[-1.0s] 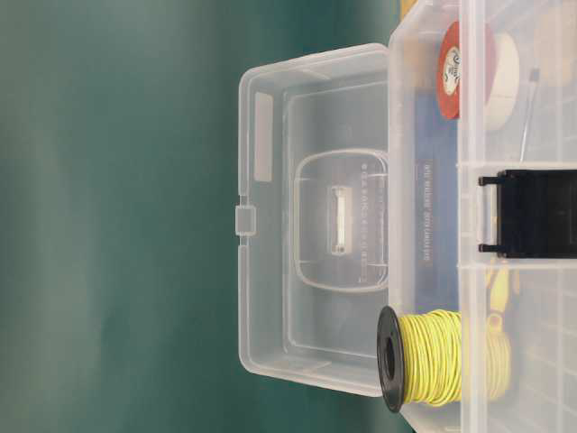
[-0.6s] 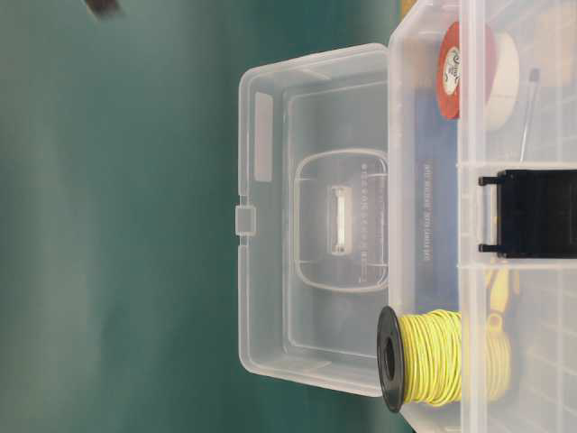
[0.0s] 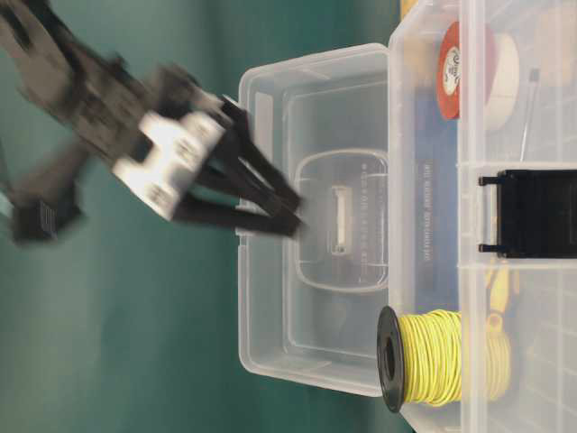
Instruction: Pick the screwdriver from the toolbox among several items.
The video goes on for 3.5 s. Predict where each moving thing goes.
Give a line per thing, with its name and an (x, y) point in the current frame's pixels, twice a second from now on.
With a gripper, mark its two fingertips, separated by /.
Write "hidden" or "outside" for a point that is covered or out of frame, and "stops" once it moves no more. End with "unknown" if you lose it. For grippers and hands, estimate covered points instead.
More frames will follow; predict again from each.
yellow and black screwdriver: (512, 218) (512, 218) (520, 217) (351, 190) (346, 203) hidden hidden hidden
black and white robot gripper: (300, 201)/(298, 230) (497, 264)/(496, 285) (517, 267)/(514, 283) (339, 227)/(336, 246) (343, 245)/(335, 267) outside outside (323, 183)/(317, 192)

